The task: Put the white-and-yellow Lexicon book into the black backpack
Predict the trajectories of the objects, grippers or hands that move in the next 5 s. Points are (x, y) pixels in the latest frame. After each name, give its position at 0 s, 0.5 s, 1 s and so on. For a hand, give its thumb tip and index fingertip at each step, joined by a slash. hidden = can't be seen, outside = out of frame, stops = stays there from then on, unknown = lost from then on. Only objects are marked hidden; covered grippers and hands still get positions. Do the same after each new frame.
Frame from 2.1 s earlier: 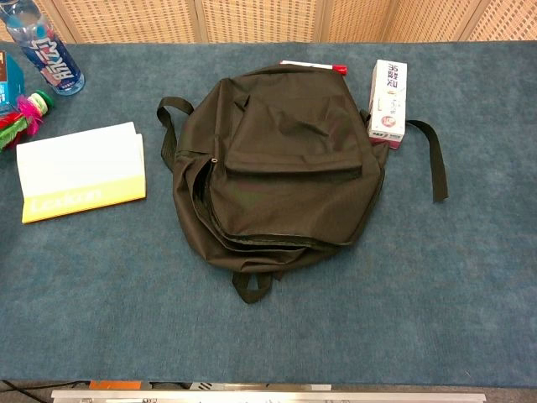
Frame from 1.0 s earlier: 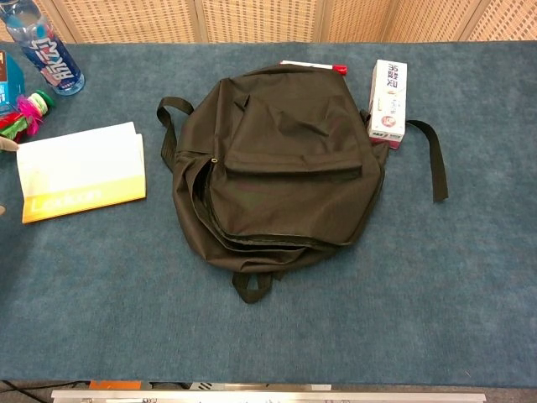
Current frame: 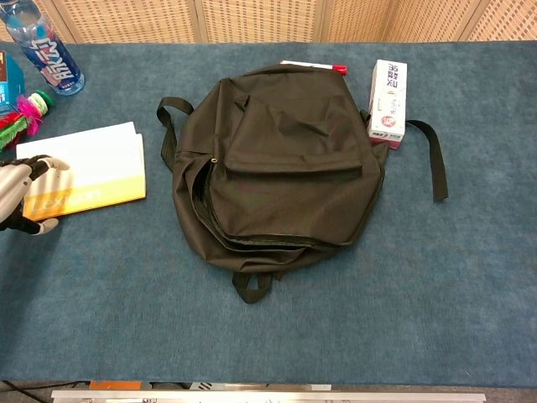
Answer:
white-and-yellow Lexicon book: (81, 172) (84, 172) (86, 165) (92, 149) (98, 130) (99, 123) (87, 122) (76, 113) (77, 110) (70, 114) (53, 120)
left robot hand: (57, 221)/(68, 167) (60, 221)/(71, 169) (61, 211)/(70, 164) (58, 179)/(64, 152) (67, 151)/(68, 137) (66, 138)/(67, 127) (52, 132)/(56, 125) (39, 122)/(44, 115) (32, 116)/(36, 108) (21, 120)/(25, 113) outside
right robot hand: outside outside outside outside outside outside outside outside outside (416, 204)/(378, 137) (324, 239)/(284, 185)

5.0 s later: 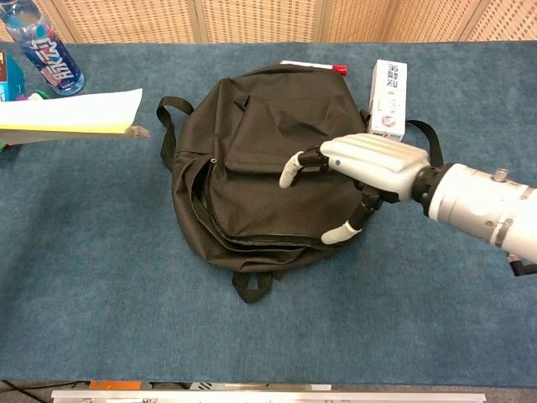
white-and-yellow Lexicon book: (53, 120) (50, 123) (50, 123) (48, 122) (83, 122) (136, 134) (209, 157) (239, 145) (232, 130) (223, 125) (235, 134)
black backpack: (278, 169) (278, 169) (278, 169) (276, 169) (273, 165) (266, 154) (260, 148) (257, 147) (256, 147) (240, 140) (237, 139)
left robot hand: outside outside outside outside (13, 127)/(14, 119) (60, 135)/(64, 127) (137, 149)/(142, 143) (181, 132)/(185, 124) (181, 119)/(185, 111) (172, 115)/(176, 107) (194, 127)/(199, 119)
right robot hand: (324, 239)/(284, 185) (288, 249)/(253, 202) (287, 234)/(259, 187) (275, 163)/(265, 149) (270, 92)/(262, 75) (249, 49)/(243, 31) (233, 34)/(228, 15) (227, 33)/(223, 13) (228, 32)/(223, 13) (228, 29)/(222, 8) (220, 22)/(216, 2)

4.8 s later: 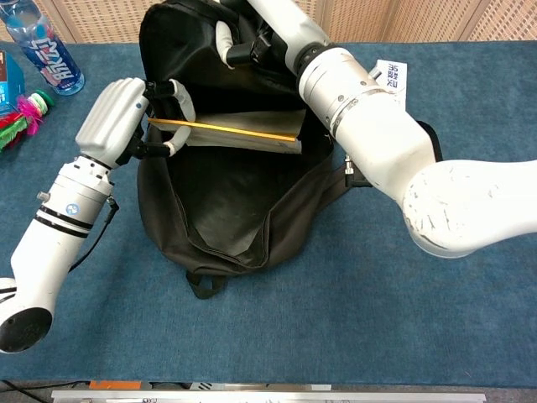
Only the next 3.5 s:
white-and-yellow Lexicon book: (232, 131) (239, 138) (234, 137) (232, 146) (232, 154) hidden hidden hidden
black backpack: (237, 139) (237, 139) (237, 139) (238, 140) (240, 150) (243, 164) stops
left robot hand: (187, 128)/(191, 120) (205, 125)/(210, 118) (198, 141)/(207, 99) (192, 157)/(203, 88) (162, 164)/(173, 93) (86, 154)/(84, 67) (32, 148)/(24, 61) (8, 149)/(8, 80)
right robot hand: (221, 23)/(216, 3) (220, 22)/(216, 2) (226, 23)/(221, 2) (231, 23)/(226, 3) (234, 44)/(229, 24) (234, 111)/(219, 26) (337, 112)/(323, 38) (455, 118)/(444, 94)

